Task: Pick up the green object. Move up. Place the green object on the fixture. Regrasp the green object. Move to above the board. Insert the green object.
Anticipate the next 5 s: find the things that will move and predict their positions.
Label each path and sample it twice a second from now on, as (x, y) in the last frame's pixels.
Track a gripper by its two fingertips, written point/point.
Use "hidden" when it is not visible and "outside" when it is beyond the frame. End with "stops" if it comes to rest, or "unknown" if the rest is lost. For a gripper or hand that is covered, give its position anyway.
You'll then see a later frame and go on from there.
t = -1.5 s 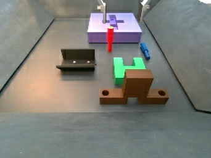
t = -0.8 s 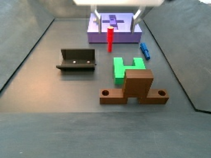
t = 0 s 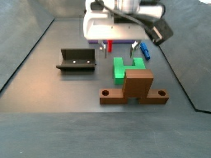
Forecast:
green U-shaped block: (131, 71) (131, 71) (131, 71) (132, 71) (132, 71) (131, 71) (132, 67) (133, 59) (131, 58) (119, 51) (104, 35)
gripper: (105, 56)/(129, 56) (105, 64)/(128, 64) (106, 65)/(128, 65) (113, 66)/(123, 66) (112, 66)/(123, 66) (111, 66)/(121, 66) (111, 62)/(122, 62) (113, 54)/(124, 54) (111, 53)/(122, 54) (101, 46)/(112, 48) (85, 25)/(97, 26)

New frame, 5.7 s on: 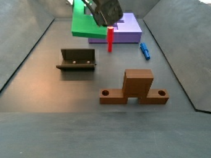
green U-shaped block: (90, 20) (85, 30) (80, 41) (77, 48) (74, 52) (75, 52) stops
gripper: (72, 9)/(84, 11) (70, 20)/(81, 21) (63, 29)/(74, 30) (59, 38)/(70, 38) (58, 41)/(69, 42) (48, 38)/(72, 39) (38, 21)/(65, 23) (32, 22)/(60, 21) (30, 20)/(59, 19) (32, 17)/(62, 14) (34, 14)/(65, 10)

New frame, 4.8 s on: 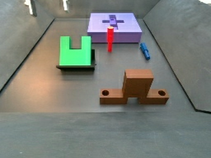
green U-shaped block: (75, 52) (75, 52) (75, 52) (75, 52) (75, 52) (75, 52) (74, 51) (73, 50) (72, 46) (72, 37) (69, 19)
gripper: (33, 14)/(64, 11) (40, 22)/(69, 19) (47, 32)/(73, 30) (51, 40)/(75, 39) (52, 45)/(75, 44) (51, 45)/(74, 44) (56, 45)/(70, 44) (57, 44)/(68, 43) (59, 42)/(69, 41) (60, 43)/(70, 42) (51, 10)/(63, 8)

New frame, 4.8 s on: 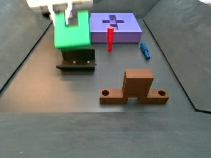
green U-shaped block: (72, 31) (65, 1) hidden hidden hidden hidden hidden (109, 7) (109, 7) (110, 9) (112, 11)
gripper: (55, 28)/(67, 27) outside outside outside outside outside outside outside outside (97, 1)/(105, 1) (99, 3)/(107, 3)

